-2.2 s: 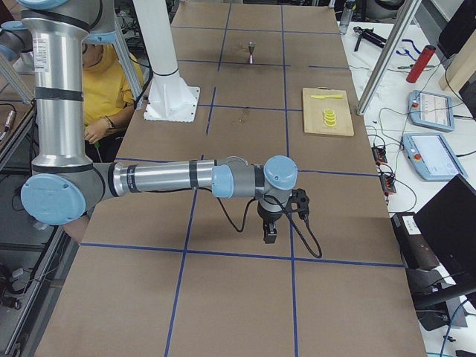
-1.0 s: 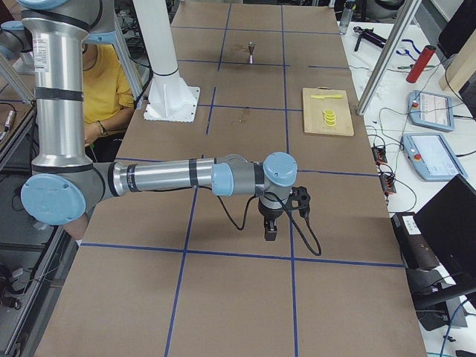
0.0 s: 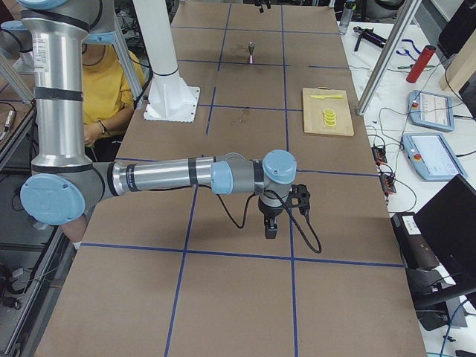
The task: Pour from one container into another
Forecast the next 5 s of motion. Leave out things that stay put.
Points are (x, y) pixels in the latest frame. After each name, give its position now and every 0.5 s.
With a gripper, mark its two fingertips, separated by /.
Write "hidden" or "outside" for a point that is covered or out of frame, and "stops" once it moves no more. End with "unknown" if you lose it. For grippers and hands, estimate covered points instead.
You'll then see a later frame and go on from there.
robot's left gripper: (266, 14)/(259, 17) (261, 21)/(255, 24) (261, 26)/(256, 29) (255, 33)/(250, 37) (246, 38)/(240, 43) (242, 43)/(237, 49) (242, 49)/(237, 56) (241, 55)/(236, 62) (245, 53)/(240, 60) (250, 50)/(246, 57) (250, 53)/(247, 60)

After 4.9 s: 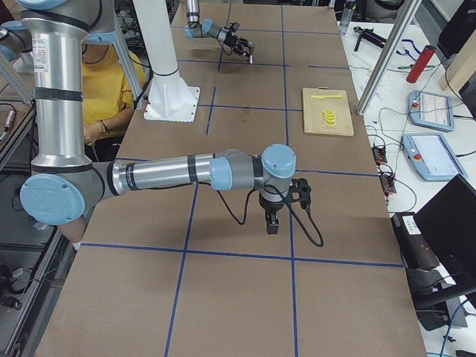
metal jigger: (251, 53) (251, 53) (251, 53) (252, 51) (254, 47) (255, 44) (257, 38) (255, 41) (253, 44) (252, 49) (250, 54)
robot's left gripper: (250, 52)/(247, 59) (250, 54)/(247, 61) (252, 55)/(249, 61) (253, 56)/(250, 61) (252, 59)/(251, 60) (255, 54)/(254, 55) (258, 44)/(257, 45) (257, 43)/(255, 44) (256, 49)/(254, 51) (255, 54)/(252, 55) (253, 60)/(250, 61)
robot's right gripper: (267, 205)/(270, 230) (267, 205)/(270, 230) (266, 206)/(269, 230) (266, 205)/(269, 230) (267, 204)/(270, 229) (268, 202)/(271, 227) (271, 194)/(276, 218) (272, 177)/(278, 200) (269, 155)/(274, 178) (261, 142)/(265, 165) (257, 139)/(260, 158)

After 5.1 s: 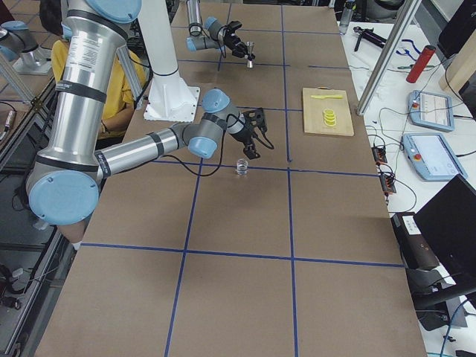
robot's right gripper: (256, 138)/(258, 157) (245, 139)/(247, 155) (236, 139)/(236, 154) (238, 146)/(236, 161) (239, 150)/(237, 165) (239, 154)/(237, 169) (239, 157)/(237, 172) (240, 160)/(238, 174) (243, 161)/(241, 175) (245, 161)/(242, 175) (246, 164)/(244, 173)

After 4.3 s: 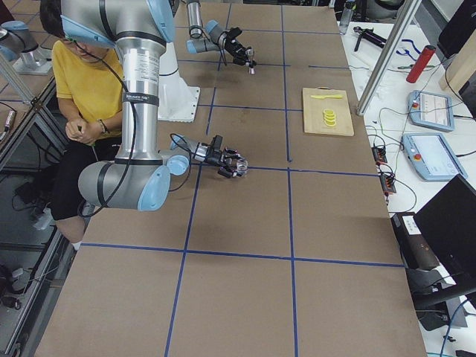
metal jigger: (251, 61) (251, 61) (251, 61) (251, 62) (251, 68) (251, 73) (251, 79) (251, 83) (251, 87) (250, 91) (249, 93)
small clear glass cup: (242, 167) (244, 162) (246, 158) (248, 153) (247, 135) (247, 118) (247, 102) (247, 93) (248, 84) (247, 81) (247, 80)
robot's left gripper: (254, 68)/(251, 70) (254, 68)/(251, 70) (254, 68)/(251, 70) (254, 68)/(251, 70) (253, 73)/(250, 75) (253, 80)/(250, 82) (253, 87)/(251, 89) (254, 90)/(251, 92) (254, 94)/(251, 96) (252, 99)/(249, 101) (252, 100)/(249, 102)
robot's right gripper: (244, 161)/(242, 175) (245, 163)/(243, 174) (248, 166)/(246, 173) (252, 152)/(251, 159) (253, 126)/(253, 133) (253, 111)/(253, 118) (249, 102)/(250, 109) (247, 99)/(249, 104) (247, 89)/(249, 94) (248, 82)/(250, 86) (249, 81)/(251, 85)

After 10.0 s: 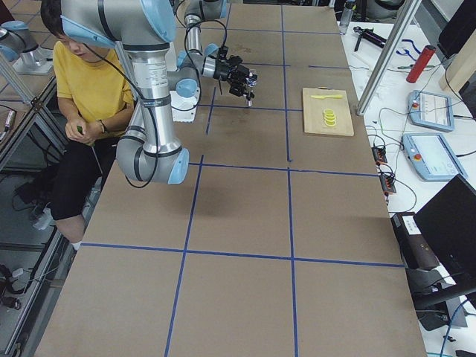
metal jigger: (249, 93) (249, 93) (249, 93) (249, 93) (249, 93) (249, 93) (250, 92) (251, 79) (251, 61) (252, 43) (251, 38)
small clear glass cup: (251, 77) (252, 76) (252, 76) (252, 76) (252, 75) (252, 75) (252, 76) (252, 91) (253, 112) (253, 134) (254, 139)
robot's left gripper: (252, 100)/(249, 102) (252, 100)/(249, 102) (252, 100)/(249, 102) (252, 100)/(249, 102) (252, 100)/(249, 102) (252, 99)/(249, 101) (253, 99)/(250, 101) (256, 90)/(253, 91) (258, 73)/(255, 75) (254, 51)/(252, 53) (254, 42)/(252, 44)
robot's right gripper: (253, 84)/(257, 79) (254, 84)/(257, 78) (254, 84)/(257, 78) (254, 83)/(258, 77) (254, 82)/(258, 76) (254, 81)/(257, 77) (254, 81)/(257, 79) (255, 89)/(257, 92) (255, 114)/(256, 120) (257, 137)/(258, 144) (257, 141)/(258, 148)

